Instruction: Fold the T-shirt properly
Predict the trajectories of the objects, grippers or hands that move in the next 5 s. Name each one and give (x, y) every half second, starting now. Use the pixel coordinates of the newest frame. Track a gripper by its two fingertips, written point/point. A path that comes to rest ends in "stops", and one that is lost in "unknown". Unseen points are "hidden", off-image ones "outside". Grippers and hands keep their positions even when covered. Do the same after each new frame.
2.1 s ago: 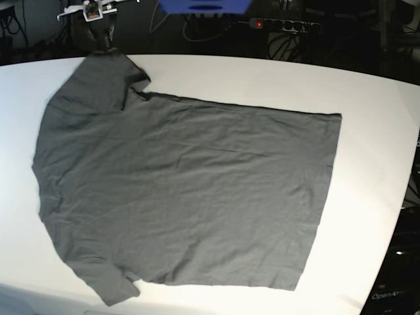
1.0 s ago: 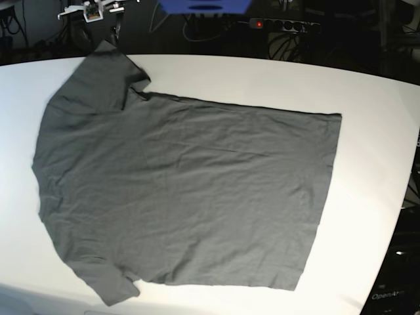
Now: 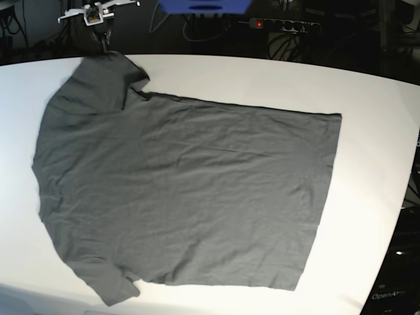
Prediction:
robot's left gripper: (280, 8)/(279, 8) outside outside outside outside outside (322, 18)/(305, 17) (347, 69)/(333, 69) (367, 119)/(354, 123) (360, 115)/(350, 120) (348, 124)/(337, 129)

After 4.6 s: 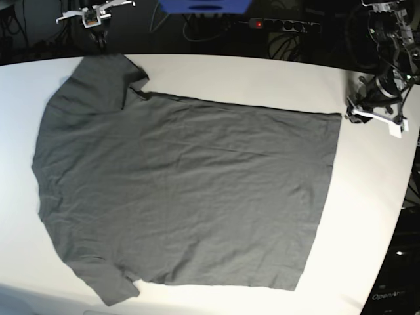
robot's left gripper: (359, 115)/(348, 121) (348, 124)/(337, 129) (351, 122)/(339, 127) (341, 126)/(330, 131) (339, 129)/(328, 132) (335, 129)/(333, 130) (323, 127)/(321, 127) (324, 119)/(322, 120) stops
robot's right gripper: (98, 48)/(97, 48) (98, 48)/(97, 48) (98, 50)/(97, 50) (96, 52)/(95, 53) (96, 52)/(95, 52) (96, 52)/(95, 52) (83, 55)/(81, 55) (65, 63)/(63, 63) (83, 54)/(82, 54) (90, 43)/(89, 43) (115, 31)/(98, 34)

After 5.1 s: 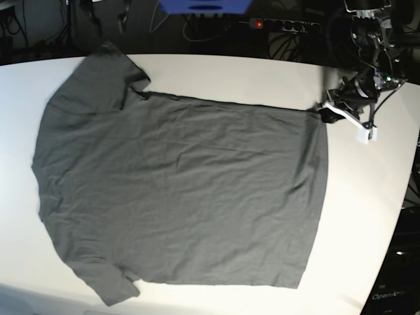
robot's left gripper: (323, 119)/(321, 120) (323, 119)/(321, 119) (323, 118)/(321, 119) (323, 119)/(321, 119) (323, 119)/(321, 120) (323, 122)/(321, 122) (323, 122)/(321, 122) (323, 121)/(321, 122) (319, 121)/(317, 121) (320, 126)/(318, 126) (320, 131)/(318, 131)
robot's right gripper: (117, 32)/(97, 34) (119, 36)/(96, 39) (119, 45)/(96, 48) (118, 50)/(96, 52) (113, 55)/(91, 57) (106, 56)/(90, 57) (98, 56)/(96, 56) (92, 49)/(90, 49) (80, 50)/(79, 50) (72, 72)/(70, 72) (78, 72)/(76, 72)

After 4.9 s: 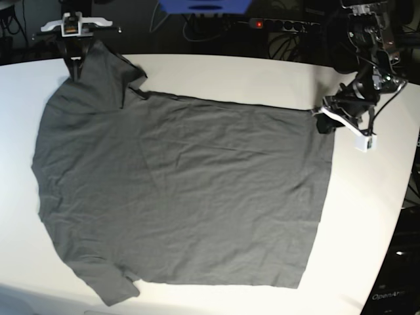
robot's right gripper: (72, 77)/(70, 77) (98, 55)/(97, 55) (112, 46)/(99, 48) (110, 47)/(98, 50) (108, 53)/(95, 56) (104, 56)/(94, 58) (99, 57)/(97, 58) (84, 67)/(81, 67) (76, 88)/(73, 88) (79, 120)/(76, 121) (80, 120)/(78, 121)

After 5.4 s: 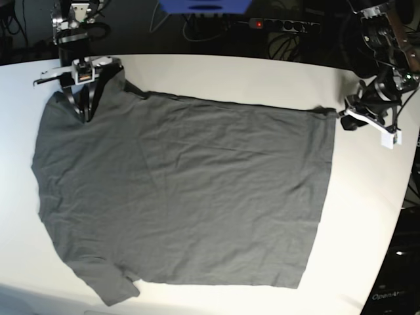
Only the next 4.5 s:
robot's left gripper: (348, 126)/(342, 127) (352, 127)/(337, 131) (333, 127)/(318, 130) (331, 130)/(317, 133) (327, 132)/(323, 133) (325, 130)/(323, 131) (325, 143)/(323, 143) (330, 117)/(326, 118) (346, 109)/(333, 111) (336, 114)/(325, 117)
robot's right gripper: (81, 120)/(79, 121) (81, 119)/(79, 120) (81, 118)/(79, 119) (81, 118)/(79, 118) (82, 118)/(79, 118) (82, 118)/(79, 119) (83, 135)/(81, 136) stops

